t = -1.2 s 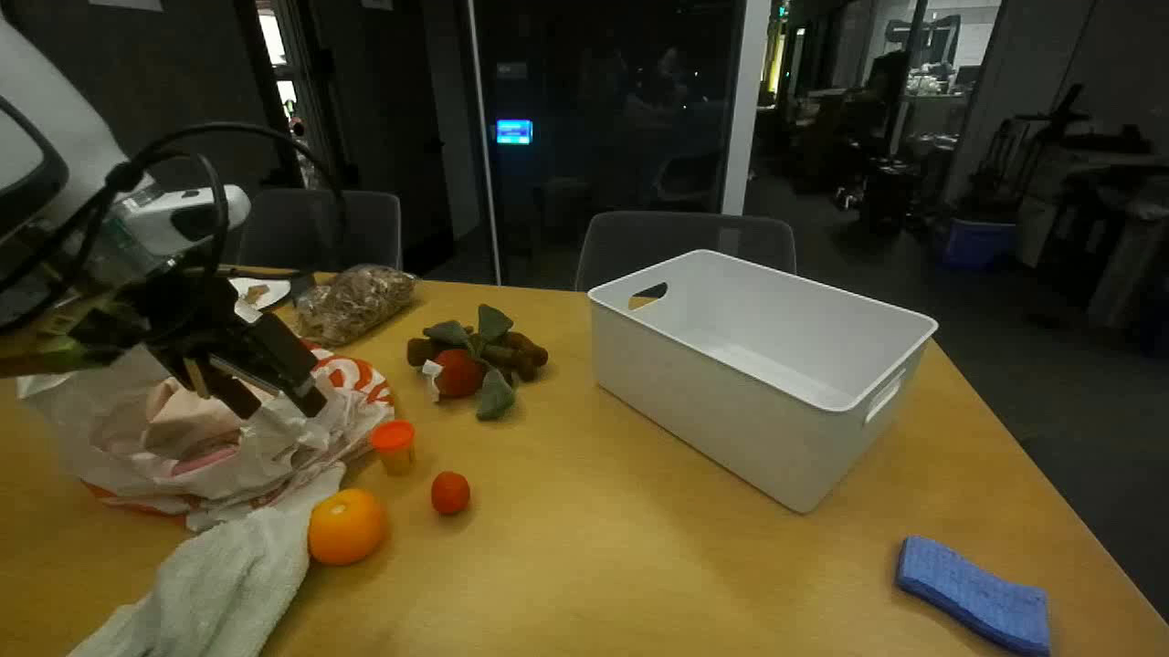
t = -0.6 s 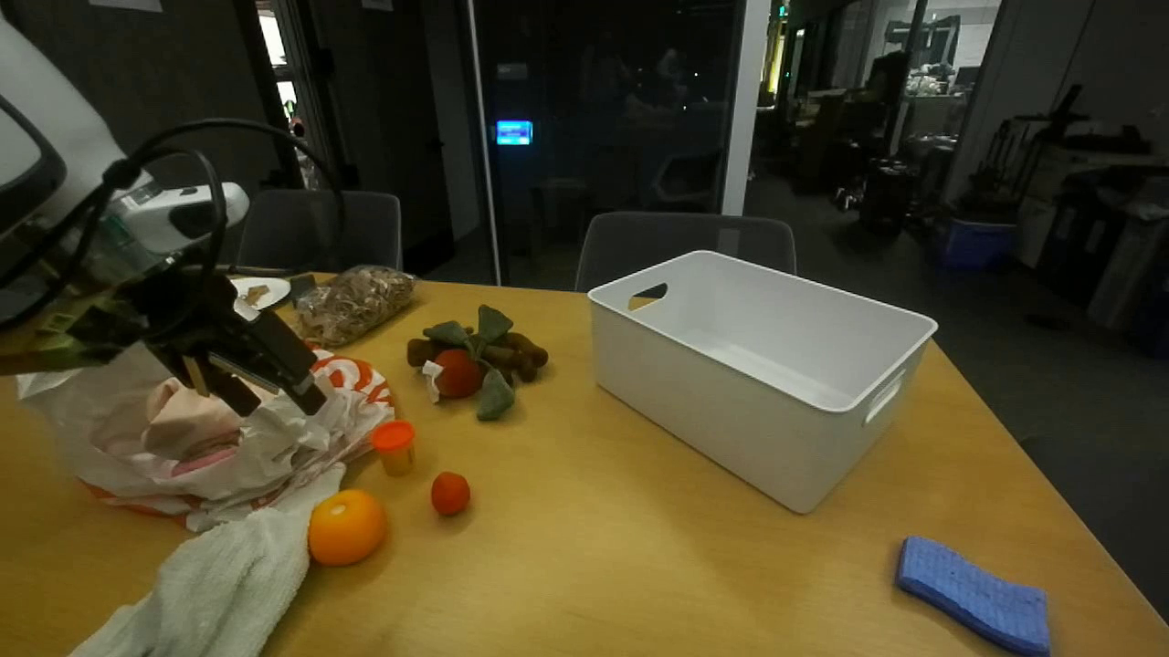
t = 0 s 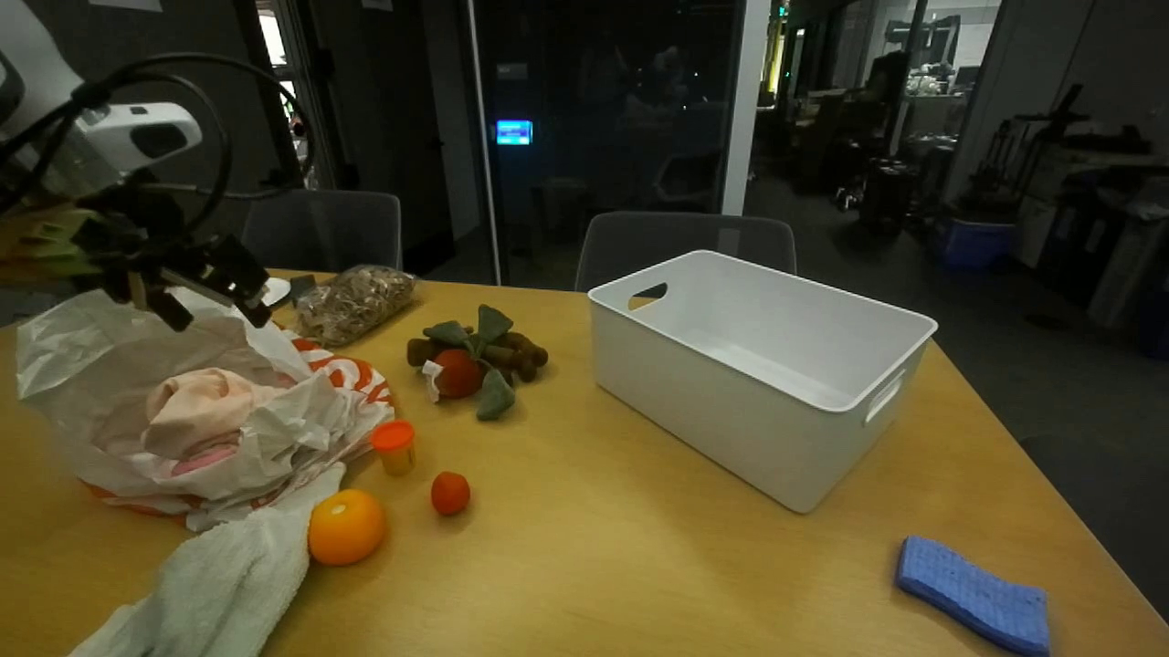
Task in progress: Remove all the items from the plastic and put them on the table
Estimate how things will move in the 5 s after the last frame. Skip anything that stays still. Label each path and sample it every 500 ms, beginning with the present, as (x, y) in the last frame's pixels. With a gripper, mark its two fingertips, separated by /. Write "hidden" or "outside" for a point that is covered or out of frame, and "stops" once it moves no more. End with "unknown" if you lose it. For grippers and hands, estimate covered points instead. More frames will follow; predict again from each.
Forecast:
pink cloth: (212, 447) (212, 447) (212, 447) (212, 447) (215, 447) (216, 445) (209, 415) (175, 383) (147, 340) (163, 272) (231, 255)
peach cloth: (210, 412) (210, 412) (210, 413) (210, 414) (214, 413) (216, 409) (196, 383) (148, 364) (107, 333) (104, 267) (156, 243)
gripper: (264, 320)/(191, 325) (243, 351)/(168, 371) (288, 404)/(218, 429) (297, 415)/(228, 433) (303, 428)/(254, 437) (290, 431)/(279, 432) (247, 375)/(238, 374) (177, 297)/(166, 296) (105, 279)/(92, 278) (87, 171)/(74, 170) (201, 138)/(190, 140)

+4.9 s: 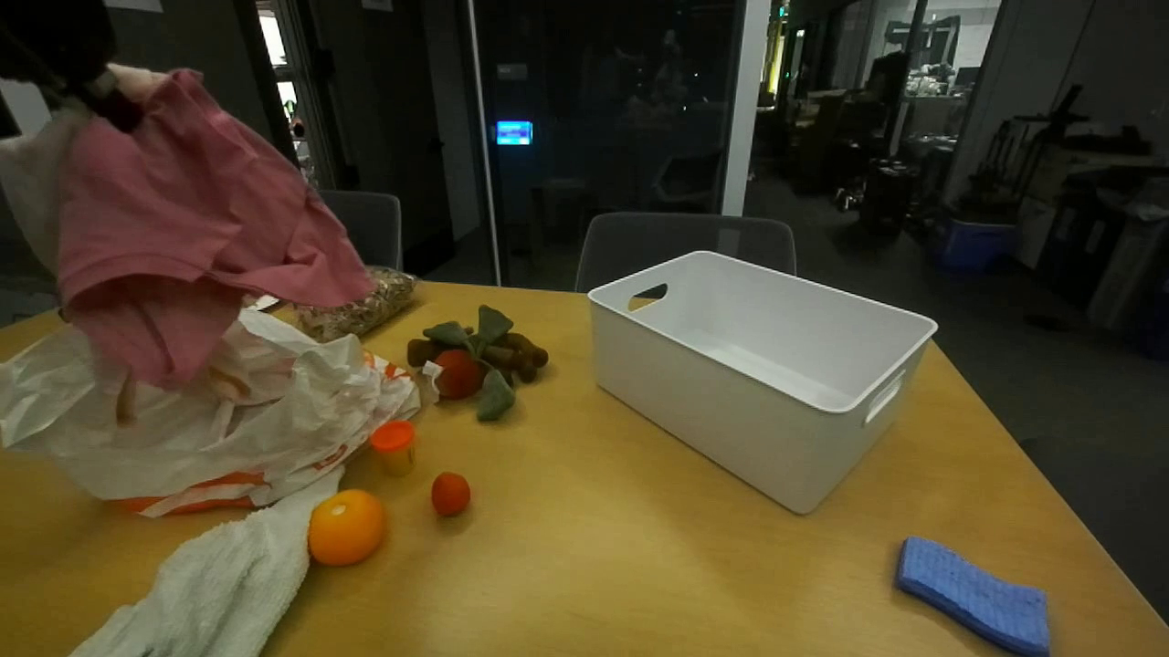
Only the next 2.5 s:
pink cloth: (192, 228) (337, 328) (483, 428) (603, 512) (624, 537) (644, 561)
peach cloth: (117, 219) (264, 308) (412, 396) (532, 472) (542, 495) (553, 517)
gripper: (143, 124)/(132, 125) (386, 210)/(378, 212) (548, 312)/(541, 314) (569, 430)/(557, 430) (545, 307)/(501, 314) (342, 245)/(280, 250)

